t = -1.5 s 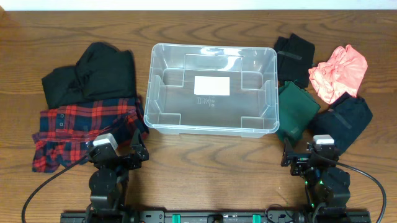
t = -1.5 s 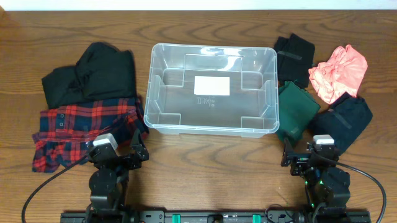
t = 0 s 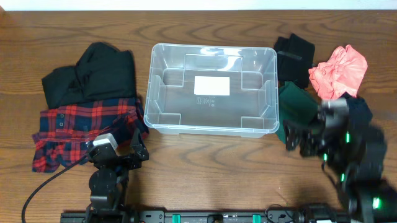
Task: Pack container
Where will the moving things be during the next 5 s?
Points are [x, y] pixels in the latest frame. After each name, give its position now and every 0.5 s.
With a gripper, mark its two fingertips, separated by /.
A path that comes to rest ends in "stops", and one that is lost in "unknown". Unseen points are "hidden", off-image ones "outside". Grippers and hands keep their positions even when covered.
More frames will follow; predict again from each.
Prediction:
navy folded garment: [341, 125] [341, 125] [341, 125] [342, 119] [345, 112] [347, 105] [279, 65] [195, 63] [183, 82] [182, 92] [182, 100]
robot's right gripper: [285, 119]/[319, 116] [318, 84]/[348, 98] [366, 115]/[383, 142] [348, 116]/[361, 138] [345, 123]/[351, 132] [355, 102]/[356, 103] [277, 62]/[278, 62] [201, 63]/[202, 63] [181, 91]/[182, 92] [191, 89]/[205, 90] [300, 74]/[322, 87]

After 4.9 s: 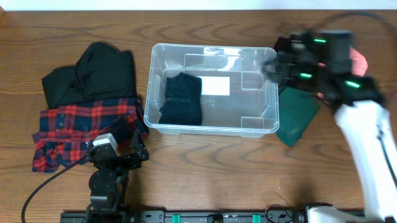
green folded garment: [296, 112] [296, 112] [296, 112] [293, 108] [279, 86] [264, 70] [248, 80] [232, 90] [219, 98] stops
robot's right gripper: [276, 68]/[294, 75] [320, 103]/[342, 122] [295, 112]/[311, 127] [294, 118]/[300, 125] [310, 106]/[310, 106] [248, 75]/[248, 75] [205, 84]/[205, 84] [219, 98]/[221, 99] [233, 81]/[247, 82] [337, 79]/[352, 96] [349, 86]/[360, 103]

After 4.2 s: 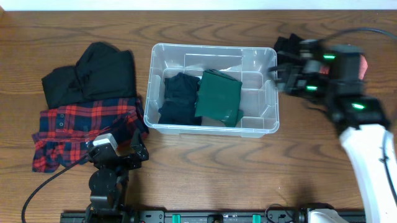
pink crumpled garment: [339, 74] [339, 74] [339, 74] [338, 78] [335, 82] [334, 84] [333, 85] [334, 84] [333, 83] [306, 80] [278, 76]
robot's right gripper: [280, 71]/[295, 76] [354, 84]/[366, 102] [346, 85]/[356, 101] [342, 88]/[345, 94] [352, 87]/[353, 89] [344, 76]/[357, 85] [347, 84]/[359, 101] [342, 85]/[349, 99] [341, 92]/[342, 94] [342, 95]/[342, 95] [304, 81]/[304, 81]

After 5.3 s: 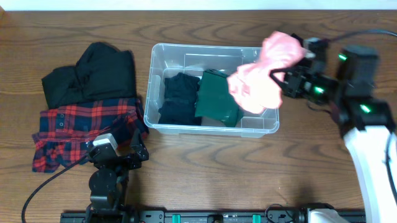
pink crumpled garment: [264, 74] [245, 91] [239, 98] [239, 98] [242, 99] stops
small black taped garment: [294, 61] [294, 61] [294, 61] [294, 61] [294, 61] [294, 61] [294, 61] [294, 62] [293, 65] [293, 68] [308, 51]
robot's right gripper: [271, 73]/[271, 73] [247, 87]/[249, 88] [260, 85]/[267, 87] [272, 78]/[272, 78] [249, 101]/[249, 101] [245, 92]/[258, 92] [309, 53]/[331, 64] [305, 57]/[316, 69] [296, 58]/[302, 67] [294, 73]/[295, 75] [312, 54]/[314, 55]

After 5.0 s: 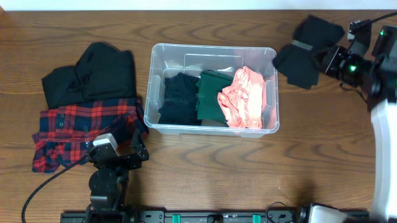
small black taped garment: [308, 51] [214, 52] [177, 76] [182, 87] [184, 92] stops
robot's left gripper: [108, 139]/[136, 131] [108, 139]/[137, 131] [108, 139]/[137, 131] [108, 139]/[136, 131] [108, 139]/[136, 131] [109, 138]/[137, 130] [61, 145]/[94, 123] [36, 159]/[66, 127] [46, 176]/[54, 143] [61, 161]/[65, 135] [63, 151]/[69, 129]
robot's right gripper: [312, 54]/[314, 55] [224, 59]/[225, 59] [185, 76]/[186, 76] [195, 92]/[204, 94] [241, 67]/[271, 71] [329, 66]/[362, 86] stops

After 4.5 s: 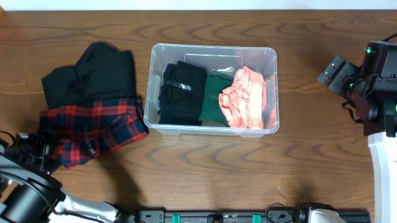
red plaid shirt: [89, 132] [92, 128] [95, 124] [87, 104] [126, 64] [191, 60] [215, 74] [208, 90] stops
robot's left gripper: [61, 161]/[65, 135] [63, 151]/[69, 129] [73, 138]/[73, 135] [59, 109]/[60, 106] [113, 79]/[114, 79] [176, 66]/[178, 64] [197, 75]/[200, 72] [172, 104]/[187, 92] [160, 84]/[169, 79] [175, 99]/[175, 98] [159, 73]/[181, 66]

